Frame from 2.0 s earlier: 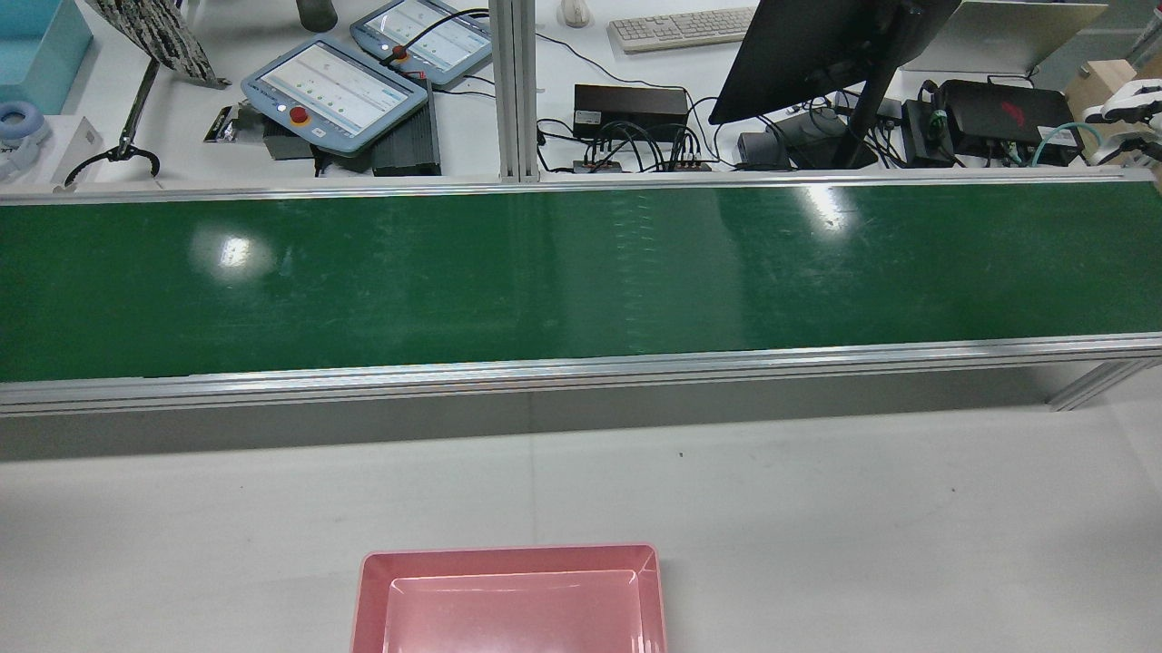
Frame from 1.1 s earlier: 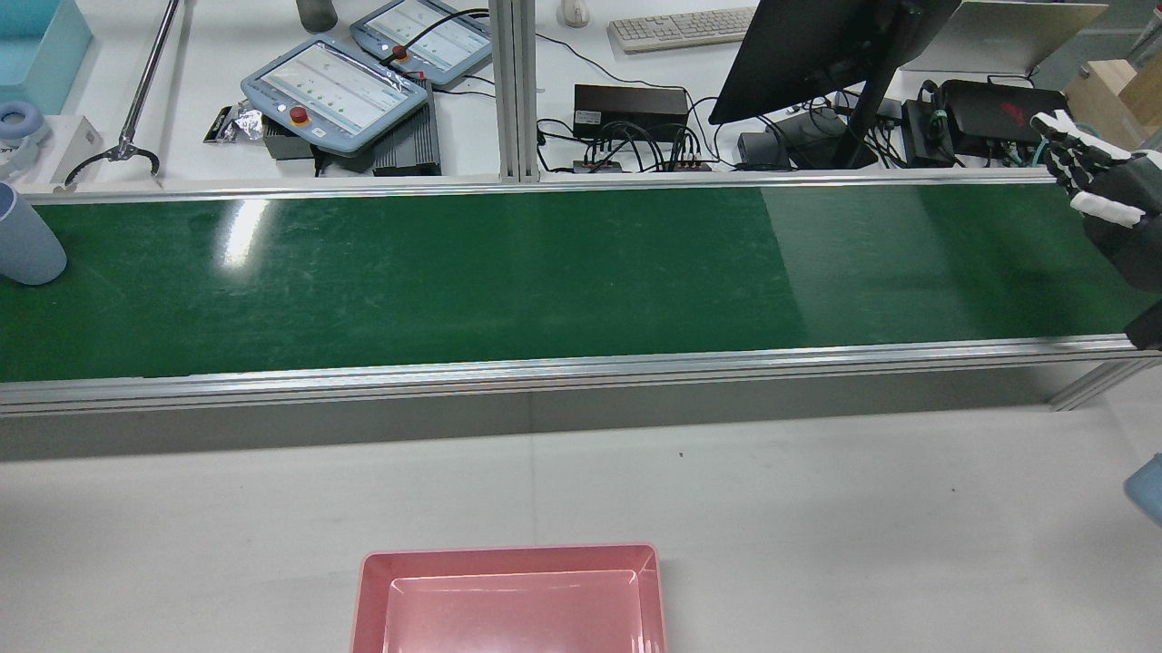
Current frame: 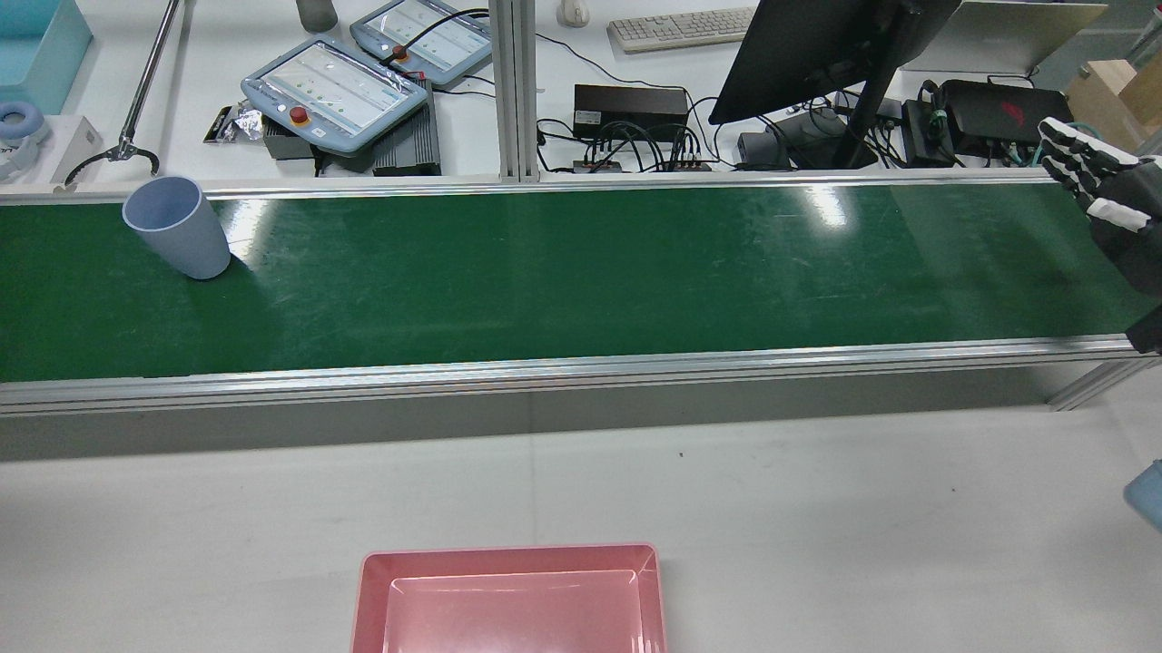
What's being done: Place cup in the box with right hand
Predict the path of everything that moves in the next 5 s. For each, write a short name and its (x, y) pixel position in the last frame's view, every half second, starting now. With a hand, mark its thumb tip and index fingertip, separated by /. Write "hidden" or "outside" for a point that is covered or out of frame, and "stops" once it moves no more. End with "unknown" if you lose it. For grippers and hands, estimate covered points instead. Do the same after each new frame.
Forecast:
blue plastic cup: (178, 227) (310, 223) (442, 219) (569, 215) (676, 213) (783, 211) (885, 209) (954, 204) (989, 197) (1009, 148) (873, 207)
right robot hand: (1089, 209)/(1044, 122) (1054, 218)/(1016, 127) (1018, 228)/(987, 133) (988, 236)/(962, 138) (977, 235)/(953, 138) (966, 234)/(944, 138) (956, 235)/(935, 144) (956, 226)/(934, 152) (969, 205)/(944, 160) (978, 151)/(934, 108) (841, 231)/(785, 170)
human hand on the left: outside outside outside (565, 7)/(558, 20) (579, 8)/(570, 19) (592, 9)/(582, 18) stops

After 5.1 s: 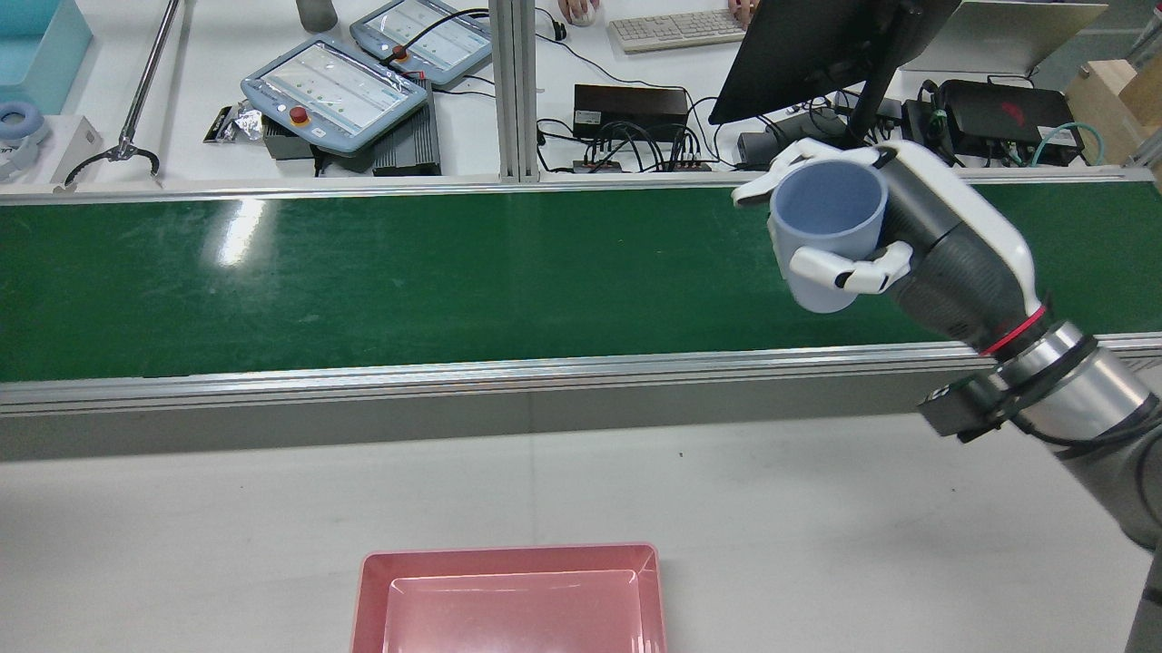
blue plastic cup: (826, 230) (679, 377) (570, 567) (519, 615) (492, 606) stops
right robot hand: (793, 261)/(735, 196) (646, 434)/(592, 357) (567, 616)/(494, 482) (572, 651)/(477, 480) (605, 608)/(528, 415) (752, 423)/(695, 257) (989, 221)/(935, 118) (1155, 166)/(1127, 80) (1160, 167)/(1151, 81) (1115, 176)/(1101, 88) (994, 200)/(969, 106)
human hand on the right: (730, 7)/(744, 24) (730, 7)/(743, 24) (728, 7)/(743, 24) (728, 7)/(743, 22) (725, 5)/(738, 16) (688, 7)/(703, 19) (683, 7)/(700, 19) (733, 2)/(746, 11) (733, 2)/(746, 11) (733, 2)/(746, 11) outside

